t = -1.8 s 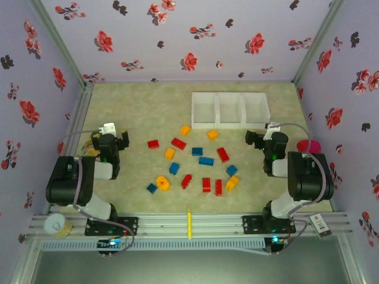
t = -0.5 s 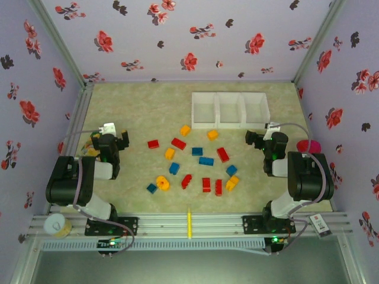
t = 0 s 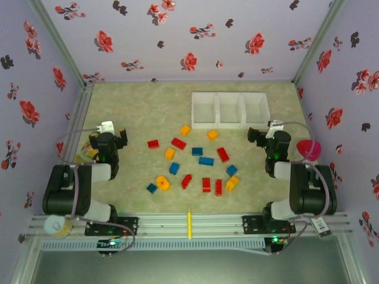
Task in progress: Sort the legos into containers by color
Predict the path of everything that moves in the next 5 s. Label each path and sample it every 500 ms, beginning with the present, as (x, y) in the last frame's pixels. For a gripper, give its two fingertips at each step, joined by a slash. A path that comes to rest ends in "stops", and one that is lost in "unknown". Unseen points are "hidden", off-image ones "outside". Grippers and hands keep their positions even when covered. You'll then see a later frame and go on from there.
long red lego brick: (223, 154) (223, 154) (223, 154) (223, 154) (223, 153) hidden (256, 109) (256, 111) (255, 111) hidden (255, 111)
robot's left gripper: (98, 133)/(119, 130) (91, 108)/(114, 100) (121, 114)/(143, 108) (128, 114)/(151, 109) (130, 115)/(153, 111) (132, 114)/(156, 112) (134, 118)/(158, 116) (134, 120)/(157, 119) (134, 121)/(157, 119) (138, 126)/(162, 124) (157, 156)/(177, 157)
robot's right gripper: (254, 128)/(273, 130) (250, 110)/(271, 113) (223, 145)/(239, 145) (220, 154)/(231, 153) (220, 156)/(227, 155) (234, 132)/(239, 132) (253, 109)/(258, 109) (255, 112)/(260, 113) (253, 110)/(260, 111) (243, 114)/(251, 114) (229, 130)/(237, 130)

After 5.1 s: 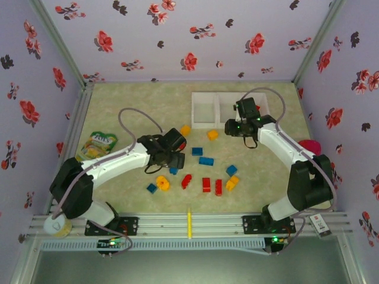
small blue lego block: (174, 169) (174, 169) (175, 169) (176, 168) hidden hidden hidden hidden (209, 115) stops
robot's left gripper: (160, 159)/(179, 161) (166, 166)/(180, 169) (170, 167)/(180, 170) (174, 164)/(180, 166) (183, 129)/(189, 131) (199, 109)/(204, 111) (202, 110)/(208, 111) (201, 107)/(209, 109) (194, 105)/(202, 107) (168, 121)/(178, 123) (163, 126)/(174, 128)
robot's right gripper: (229, 129)/(236, 130) (229, 129)/(236, 130) (229, 129)/(236, 130) (230, 130)/(237, 131) (233, 135)/(239, 135) (235, 141)/(242, 141) (235, 141)/(242, 142) (232, 142)/(239, 142) (224, 142)/(233, 142) (211, 138)/(225, 137) (209, 136)/(221, 134)

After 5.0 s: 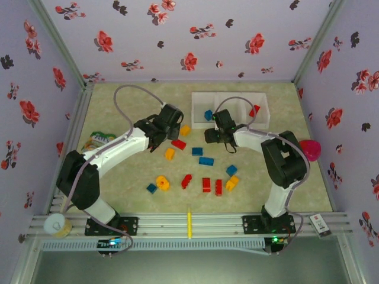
robot's left gripper: (163, 126)/(174, 128) (163, 126)/(174, 128) (164, 127)/(175, 129) (174, 130)/(185, 132) (177, 135)/(189, 138) (180, 140)/(194, 143) (185, 146)/(201, 149) (189, 149)/(204, 151) (189, 150)/(202, 152) (190, 150)/(200, 151) (190, 137)/(199, 139)
robot's right gripper: (209, 136)/(221, 134) (210, 136)/(217, 135) (216, 123)/(224, 122) (228, 117)/(236, 117) (226, 118)/(234, 118) (225, 117)/(234, 117) (231, 114)/(240, 115) (233, 126)/(244, 127) (232, 127)/(243, 128) (230, 129)/(240, 129) (230, 134)/(240, 135)

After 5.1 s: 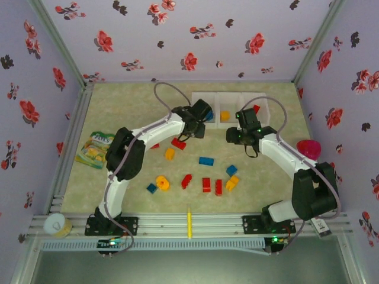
robot's left gripper: (190, 132)/(199, 133) (193, 109)/(202, 110) (195, 108)/(204, 109) (194, 108)/(206, 111) (186, 97)/(199, 100) (148, 117)/(162, 118) (128, 121)/(143, 119) stops
robot's right gripper: (230, 136)/(240, 136) (230, 137)/(240, 137) (228, 140)/(238, 140) (227, 142)/(237, 142) (217, 148)/(227, 147) (179, 156)/(191, 150) (166, 155)/(176, 147) (165, 157)/(174, 150) stops

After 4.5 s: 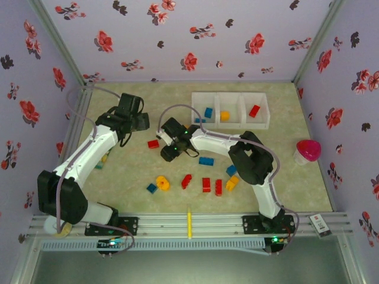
robot's left gripper: (128, 122)/(143, 120) (128, 123)/(143, 120) (132, 127)/(146, 125) (135, 127)/(149, 125) (136, 128)/(150, 127) (137, 130)/(151, 128) (138, 135)/(153, 133) (141, 144)/(157, 142) (145, 143)/(159, 142) (149, 143)/(158, 142) (151, 134)/(160, 134)
robot's right gripper: (166, 156)/(174, 149) (167, 157)/(173, 151) (175, 140)/(181, 135) (221, 110)/(229, 108) (229, 105)/(237, 104) (226, 105)/(235, 104) (225, 106)/(235, 105) (231, 110)/(243, 109) (232, 116)/(245, 115) (232, 120)/(245, 118) (235, 122)/(248, 121)

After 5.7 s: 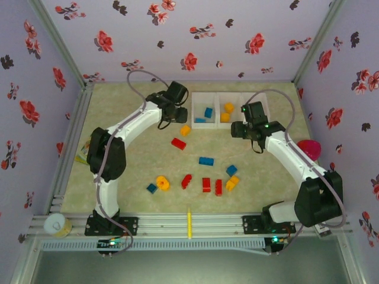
short red lego brick: hidden hidden hidden hidden hidden (232, 97) (234, 95) (236, 94) (243, 97) (251, 100) (257, 103)
robot's left gripper: (173, 117)/(182, 118) (189, 108)/(198, 108) (207, 111)/(216, 112) (223, 100)/(231, 99) (228, 98)/(235, 95) (232, 96)/(237, 91) (234, 96)/(239, 90) (235, 96)/(240, 91) (234, 100)/(242, 90) (210, 103)/(221, 95) (177, 130)/(192, 128)
robot's right gripper: (236, 129)/(249, 130) (228, 127)/(240, 128) (237, 125)/(249, 128) (237, 121)/(248, 124) (236, 110)/(248, 114) (232, 104)/(243, 106) (231, 98)/(240, 100) (232, 98)/(236, 98) (238, 97)/(241, 97) (253, 101)/(257, 102) (253, 108)/(256, 109)

